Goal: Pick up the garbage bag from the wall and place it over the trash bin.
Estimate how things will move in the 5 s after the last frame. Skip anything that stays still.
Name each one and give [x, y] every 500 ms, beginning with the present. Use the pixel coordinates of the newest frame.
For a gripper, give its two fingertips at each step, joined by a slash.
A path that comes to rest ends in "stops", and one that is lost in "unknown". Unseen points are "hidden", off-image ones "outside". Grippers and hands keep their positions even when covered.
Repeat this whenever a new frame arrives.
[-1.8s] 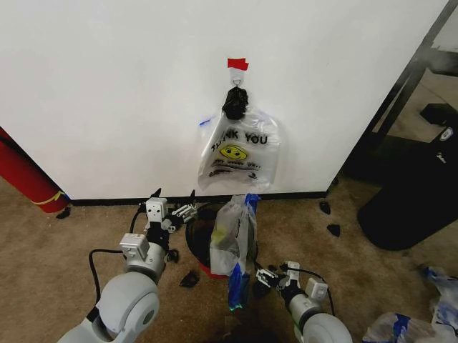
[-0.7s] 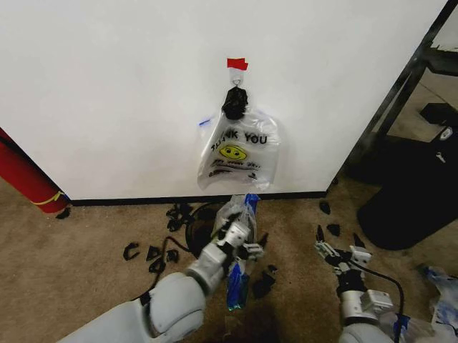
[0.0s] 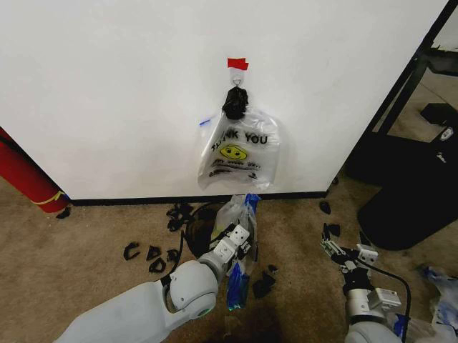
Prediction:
clear plastic bag with blue handles: [235, 243] [236, 243] [236, 241] [235, 237] [234, 233] [234, 235] [234, 236] [235, 233] [237, 228] [239, 224] [243, 224]
red trash bin with black rim: [221, 239] [221, 239] [221, 239] [221, 239] [221, 239] [221, 239] [221, 239] [222, 236] [225, 231] [227, 227] [237, 227]
robot's left gripper: [243, 227]/[251, 234] [243, 233]/[243, 233] [232, 227]/[232, 228] [225, 222]/[225, 222] [212, 219]/[212, 219] [220, 224]/[220, 224] [221, 225]/[221, 225] [220, 224]/[220, 224] [217, 220]/[217, 220] [209, 210]/[209, 210] [196, 206]/[196, 206]
robot's right gripper: [358, 233]/[327, 226] [356, 233]/[325, 226] [325, 229]/[298, 223] [283, 223]/[258, 220] [273, 230]/[248, 225] [266, 234]/[241, 228] [262, 237]/[238, 230] [257, 240]/[241, 236] [248, 238]/[247, 237] [254, 227]/[254, 227] [267, 225]/[267, 225]

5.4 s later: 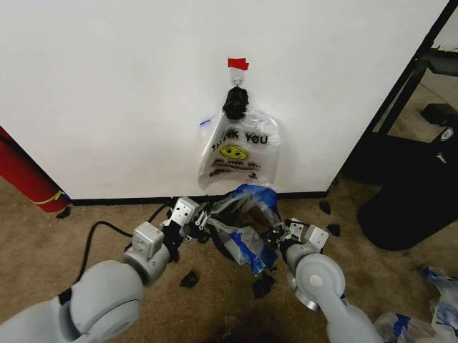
clear plastic bag with blue handles: [247, 225] [248, 231] [248, 235] [248, 237] [251, 241] [255, 245] stops
red trash bin with black rim: [245, 227] [243, 232] [243, 237] [243, 239] [243, 242] [242, 247] stops
robot's left gripper: [206, 197]/[214, 201] [223, 193]/[240, 217] [236, 187]/[250, 216] [256, 197]/[261, 211] [267, 201]/[267, 202] [281, 191]/[281, 191] [266, 185]/[266, 185] [243, 186]/[243, 187] [233, 184]/[235, 189] [219, 174]/[237, 185] [233, 204]/[258, 213]
robot's right gripper: [271, 230]/[271, 230] [268, 232]/[268, 232] [269, 236]/[269, 236] [269, 239]/[269, 239] stops

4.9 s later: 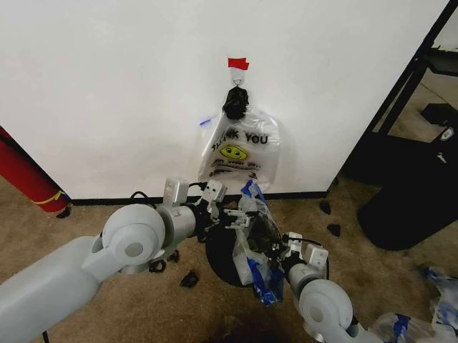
clear plastic bag with blue handles: [258, 243] [257, 242] [257, 242] [252, 232] [244, 227] [241, 221] [241, 226] [244, 229] stops
red trash bin with black rim: [244, 247] [242, 247] [243, 247] [242, 246] [240, 244] [245, 229] [246, 233] [248, 235] stops
robot's left gripper: [232, 203]/[257, 213] [242, 211]/[255, 214] [245, 212]/[245, 212] [227, 199]/[228, 199] [203, 196]/[203, 196] [187, 208]/[187, 208] [183, 196]/[191, 198] [218, 208]/[239, 229] [239, 217]/[257, 241] [243, 224]/[251, 233] [245, 229]/[245, 229]
robot's right gripper: [271, 240]/[271, 240] [270, 240]/[270, 240] [270, 239]/[270, 239] [269, 239]/[269, 239] [268, 239]/[268, 239] [271, 227]/[271, 227] [273, 232]/[273, 232] [275, 235]/[275, 235] stops

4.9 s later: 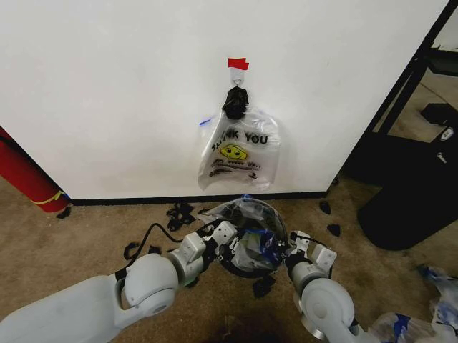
clear plastic bag with blue handles: [245, 232] [247, 227] [250, 222] [246, 217] [247, 220] [254, 222] [254, 221] [254, 219] [253, 218] stops
red trash bin with black rim: [249, 237] [252, 231] [255, 215] [253, 214] [253, 218] stops
robot's left gripper: [246, 229]/[246, 229] [227, 228]/[228, 229] [218, 250]/[218, 250] [224, 243]/[224, 243] [220, 240]/[222, 242] [200, 244]/[215, 258] [204, 216]/[226, 230] [231, 218]/[238, 222] [248, 226]/[249, 226] [254, 220]/[254, 220] [256, 219]/[256, 219]
robot's right gripper: [276, 238]/[276, 238] [277, 235]/[277, 235] [280, 225]/[280, 225] [276, 223]/[276, 223] [279, 224]/[279, 224] [283, 224]/[283, 224] [285, 222]/[285, 222] [282, 219]/[282, 219] [284, 218]/[284, 218] [285, 216]/[285, 216] [286, 214]/[286, 214]

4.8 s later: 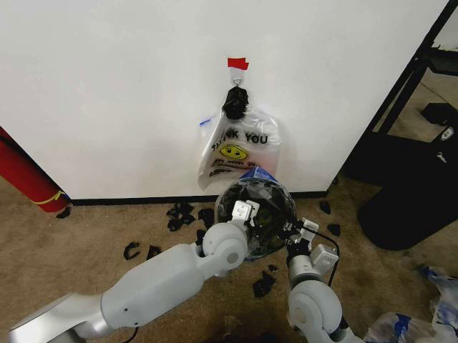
clear plastic bag with blue handles: [255, 216] [255, 215] [252, 218] [254, 218] [254, 217] [249, 218] stops
robot's left gripper: [256, 219]/[256, 219] [255, 217]/[255, 217] [254, 214]/[254, 214] [252, 213]/[252, 213] [254, 199]/[254, 199] [252, 201]/[252, 201] [250, 202]/[250, 202] [252, 209]/[252, 209] [252, 222]/[252, 222] [255, 220]/[255, 220] [254, 211]/[254, 211]
robot's right gripper: [287, 215]/[287, 215] [286, 214]/[286, 214] [283, 217]/[283, 216] [284, 216]/[284, 216] [285, 216]/[285, 216] [279, 216]/[279, 216] [275, 219]/[275, 219] [281, 216]/[281, 216] [278, 216]/[278, 216] [275, 216]/[275, 216] [280, 215]/[280, 215]

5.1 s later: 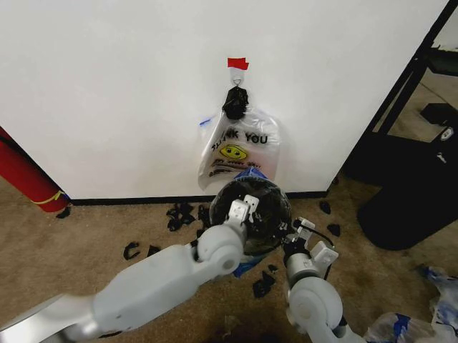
clear plastic bag with blue handles: [250, 219] [257, 219] [267, 218] [276, 217] [274, 218] [271, 219] [267, 220] [265, 220] [264, 220] [250, 232] [239, 245]
red trash bin with black rim: [250, 217] [261, 215] [273, 212] [281, 211] [279, 213] [274, 215] [270, 217] [268, 217] [268, 217] [254, 227] [243, 239]
robot's left gripper: [256, 209]/[256, 209] [241, 194]/[254, 198] [207, 212]/[234, 214] [223, 233]/[250, 236] [231, 233]/[243, 235] [231, 231]/[231, 231] [227, 231]/[227, 231] [225, 226]/[229, 226] [209, 226]/[229, 229] [152, 193]/[185, 192] [113, 196]/[151, 191]
robot's right gripper: [281, 216]/[281, 215] [283, 223]/[283, 223] [297, 223]/[297, 223] [303, 225]/[303, 225] [301, 226]/[301, 226] [301, 226]/[301, 226] [292, 230]/[292, 230] [291, 231]/[291, 231] [291, 229]/[291, 229] [284, 237]/[284, 237] [267, 245]/[267, 245]

